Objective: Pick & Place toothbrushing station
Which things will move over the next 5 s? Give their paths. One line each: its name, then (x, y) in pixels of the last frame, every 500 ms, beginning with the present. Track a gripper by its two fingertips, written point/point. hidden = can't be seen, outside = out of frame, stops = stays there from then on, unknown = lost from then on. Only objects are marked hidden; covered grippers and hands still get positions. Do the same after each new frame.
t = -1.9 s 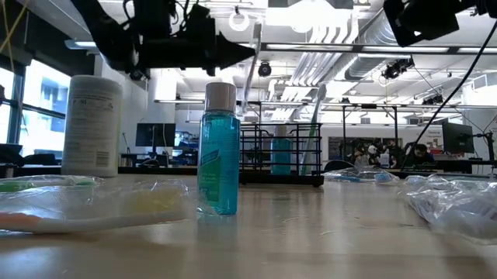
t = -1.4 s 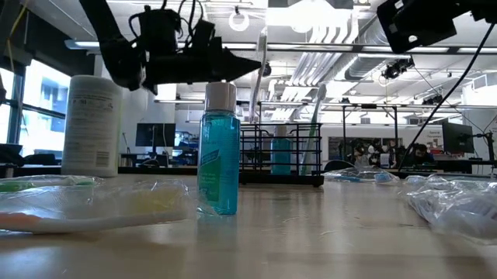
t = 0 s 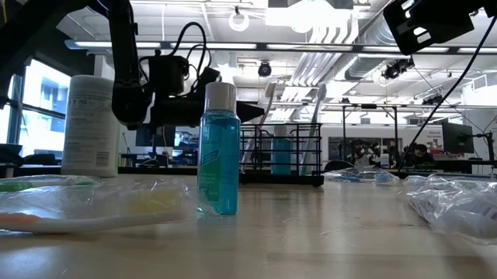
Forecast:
robot's left gripper: (266, 112)/(266, 112) (266, 115)/(266, 115) (265, 116)/(266, 115) (265, 114)/(266, 111) (265, 102)/(265, 95) (266, 72)/(264, 63) (258, 27)/(254, 16) (191, 40)/(186, 30) (131, 83)/(123, 72) (131, 121)/(123, 115) (132, 123)/(122, 116)
robot's right gripper: outside/(420, 15) outside/(420, 15) outside/(419, 15) outside/(419, 15) outside/(420, 15) outside/(424, 21) outside outside outside outside outside/(218, 46)

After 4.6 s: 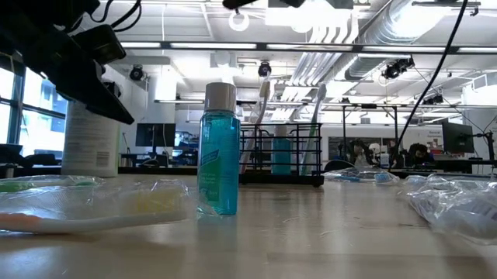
blue mouthwash bottle: (219, 150) (219, 150) (219, 150) (218, 149) (220, 136) (228, 103) (237, 69) (244, 55) (252, 67) (259, 79) (263, 95)
robot's right gripper: outside/(228, 6) (195, 5)/(220, 53) (194, 52)/(222, 84) (199, 110)/(231, 129) (203, 115)/(229, 131) (212, 120)/(222, 127) (237, 44)/(244, 50) (249, 55)/(256, 57) (257, 68)/(264, 68) (260, 77)/(267, 77) (260, 87)/(267, 87)

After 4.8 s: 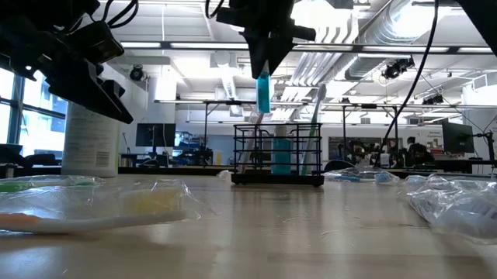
blue mouthwash bottle: (263, 87) (264, 101) (264, 112) (265, 125) (265, 131) (266, 133) (267, 134) (271, 136) (271, 140) (271, 146) (271, 146)
robot's right gripper: (259, 78)/(266, 78) (258, 94)/(265, 94) (257, 96)/(264, 95) (260, 119)/(267, 118) (257, 121)/(265, 121) (258, 123)/(265, 123) (259, 124)/(267, 124) (265, 125)/(272, 125) (264, 136)/(271, 136) (263, 138)/(271, 138) (261, 139)/(268, 139)

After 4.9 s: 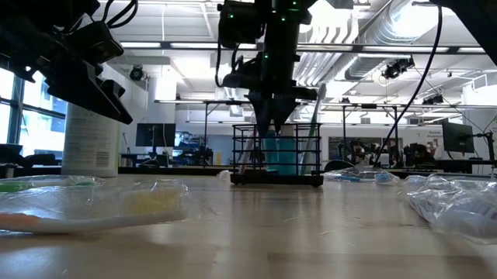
robot's left gripper: (131, 122)/(118, 117) (131, 122)/(118, 118) (131, 122)/(118, 118) (131, 122)/(118, 118) (131, 122)/(118, 118) (131, 122)/(118, 118) (131, 122)/(118, 118) (131, 121)/(119, 116) (126, 121)/(112, 113) (134, 111)/(122, 100) (134, 112)/(123, 100)
robot's right gripper: (261, 139)/(268, 139) (259, 139)/(266, 140) (254, 138)/(262, 139) (253, 138)/(262, 139) (253, 138)/(263, 139) (253, 134)/(263, 135) (252, 120)/(262, 122) (256, 68)/(265, 74) outside (494, 26)/outside outside

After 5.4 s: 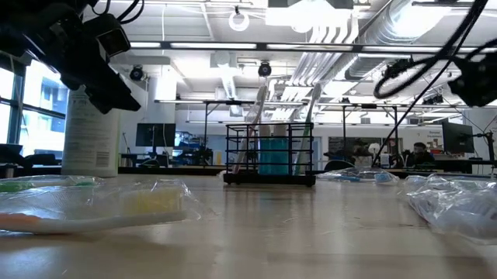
blue toothbrush in plastic wrapper: (462, 195) (462, 195) (464, 193) (475, 171) hidden hidden hidden hidden hidden hidden hidden
purple toothbrush in plastic wrapper: (455, 212) (455, 212) (455, 213) (431, 209) (426, 208) stops
robot's left gripper: (138, 109)/(129, 96) (151, 134)/(143, 125) (165, 141)/(158, 131) (181, 116)/(173, 102) (189, 86)/(179, 67) (192, 26)/outside outside outside outside outside outside
robot's right gripper: outside outside outside outside (493, 85)/(493, 85) outside outside outside outside outside outside

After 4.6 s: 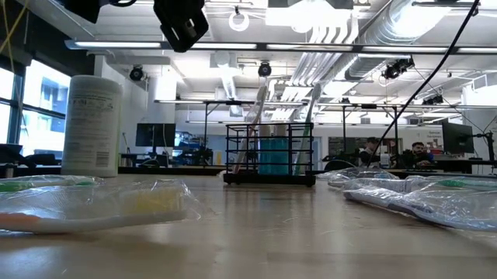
blue toothbrush in plastic wrapper: hidden hidden hidden (191, 3) (191, 2) (201, 12) (214, 25) (226, 37) (229, 33) (232, 26) (233, 26)
robot's left gripper: outside outside outside outside outside outside (233, 24)/(232, 23) (240, 13)/(239, 12) (239, 17)/(238, 16) (245, 4)/(244, 3) (246, 2)/(245, 1)
robot's right gripper: outside outside outside outside outside outside outside (341, 48)/(349, 53) outside outside outside

